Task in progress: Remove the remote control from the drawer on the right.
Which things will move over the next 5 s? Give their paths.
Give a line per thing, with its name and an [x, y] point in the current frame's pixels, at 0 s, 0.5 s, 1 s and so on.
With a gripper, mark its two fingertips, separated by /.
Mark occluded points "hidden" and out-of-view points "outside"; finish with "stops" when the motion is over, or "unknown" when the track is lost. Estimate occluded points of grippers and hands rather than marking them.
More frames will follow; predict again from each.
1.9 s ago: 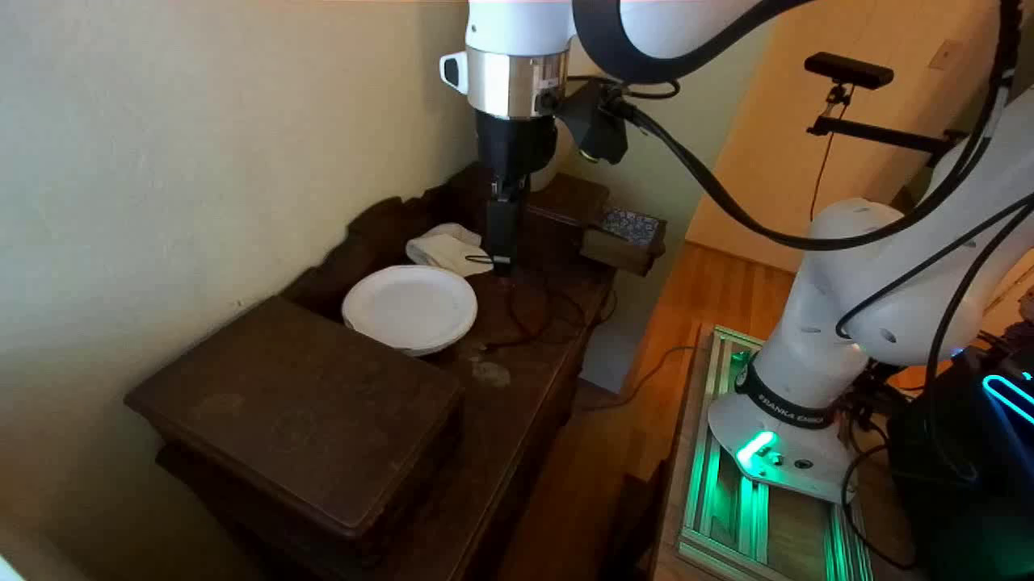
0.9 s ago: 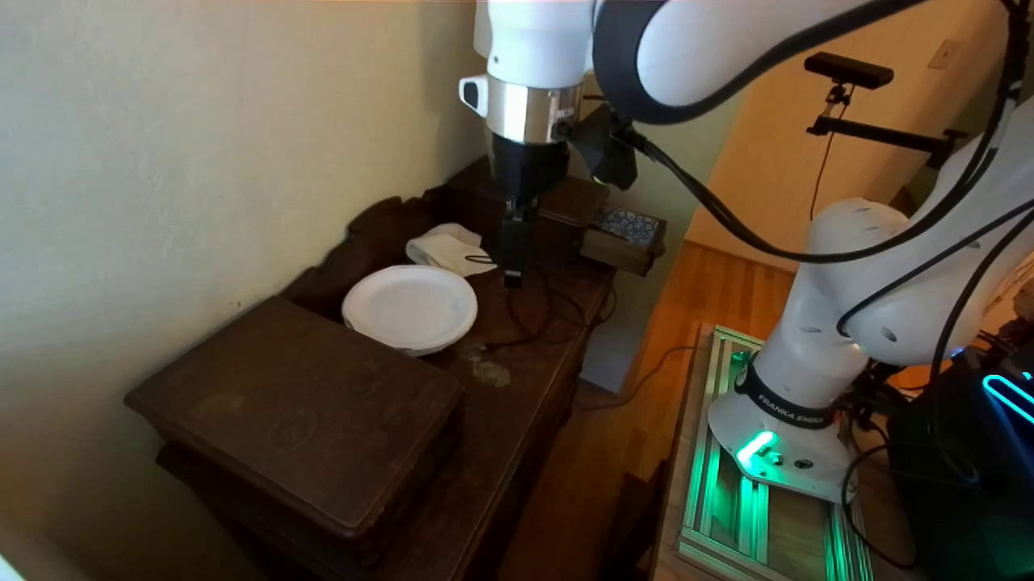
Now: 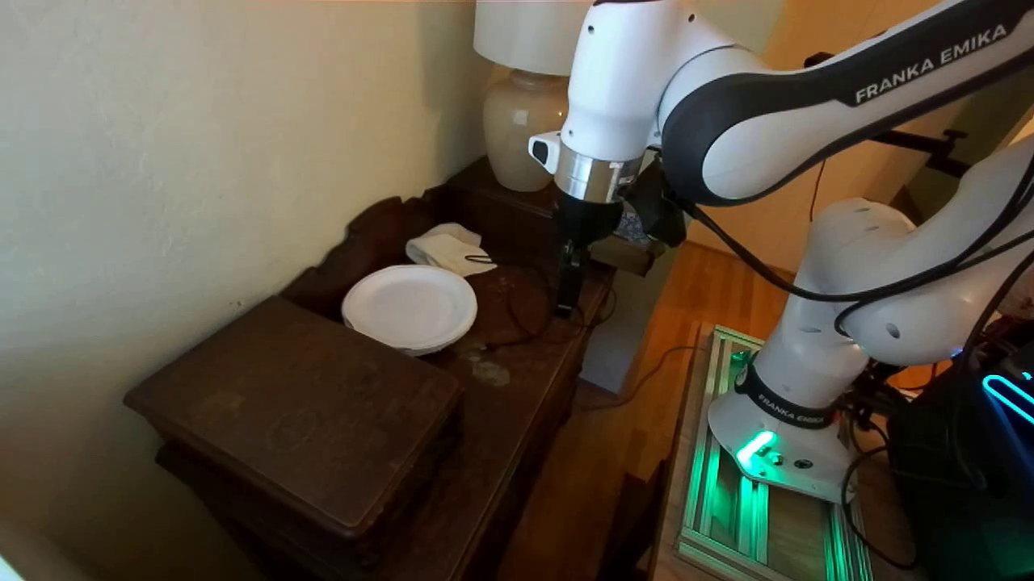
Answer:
gripper: [568, 271]/[560, 312] [575, 257]/[564, 295] [616, 199]/[600, 224] [657, 193]/[637, 213] [656, 198]/[636, 217] [647, 201]/[626, 219] [644, 207]/[624, 223] [643, 205]/[623, 220] [641, 198]/[621, 213] [640, 204]/[621, 217] [634, 215]/[617, 228]

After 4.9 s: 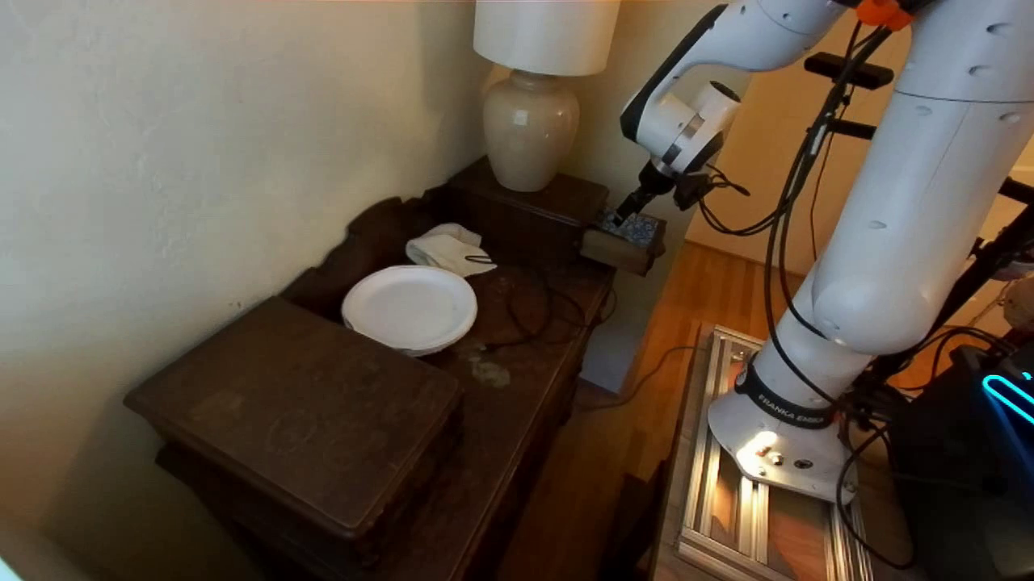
gripper: [635, 211]/[618, 224] [629, 227]/[614, 239] [626, 228]/[611, 240] [625, 222]/[612, 236] [614, 224]/[604, 236] [613, 225]/[604, 237] [611, 225]/[604, 238] [612, 227]/[606, 241] [611, 231]/[607, 243] [617, 232]/[613, 244] [630, 222]/[624, 234]

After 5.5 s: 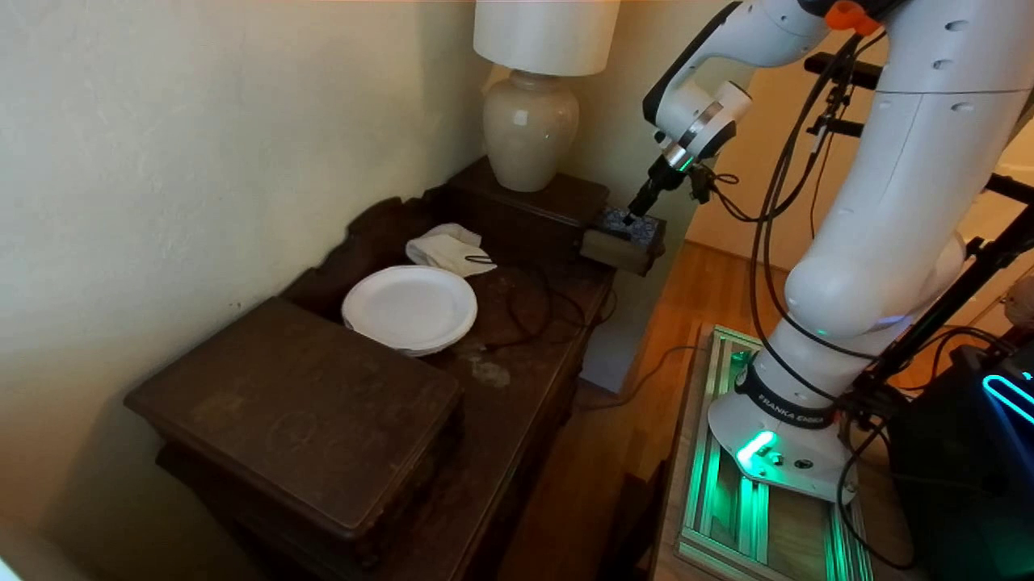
black remote control: hidden hidden hidden hidden hidden hidden hidden hidden [616, 227] [623, 217] [636, 205]
gripper: [633, 210]/[628, 223] [625, 223]/[623, 235] [626, 227]/[625, 238] [630, 224]/[628, 236] [629, 226]/[626, 238] [627, 230]/[624, 243] [625, 236]/[622, 248] [620, 236]/[618, 246] [626, 220]/[622, 230] [645, 218]/[640, 228] [663, 209]/[657, 218]

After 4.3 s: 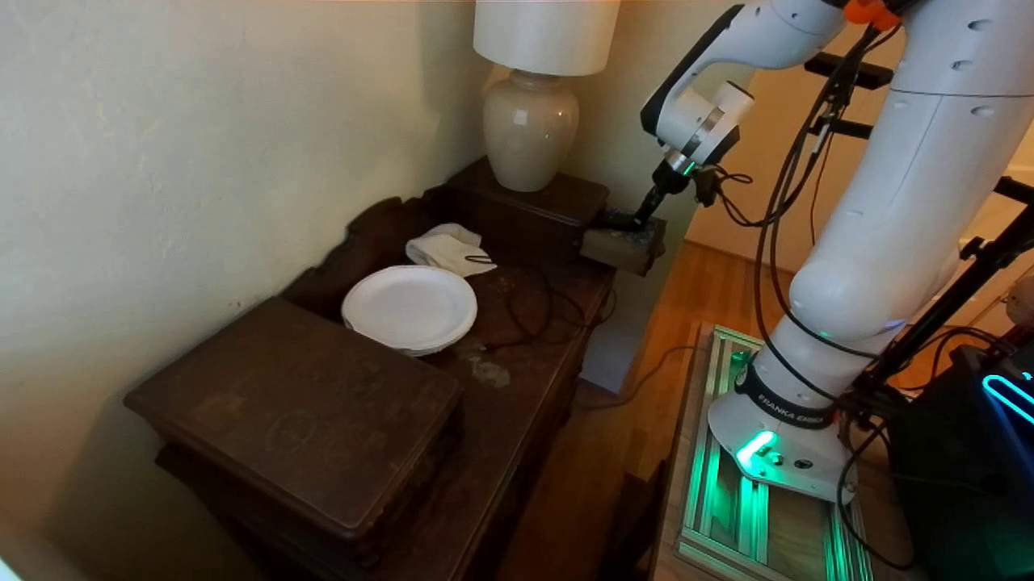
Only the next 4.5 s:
black remote control: [619, 221] [632, 209] [644, 197] [633, 182] [601, 183] [592, 189] [579, 189] stops
gripper: [639, 218]/[633, 228] [658, 213]/[652, 223] [674, 197]/[668, 206] [665, 177]/[651, 182] [622, 190]/[603, 192] [612, 198]/[592, 197] [594, 197]/[574, 194] [595, 195]/[565, 191] [587, 186]/[556, 188] [631, 169]/[608, 180]

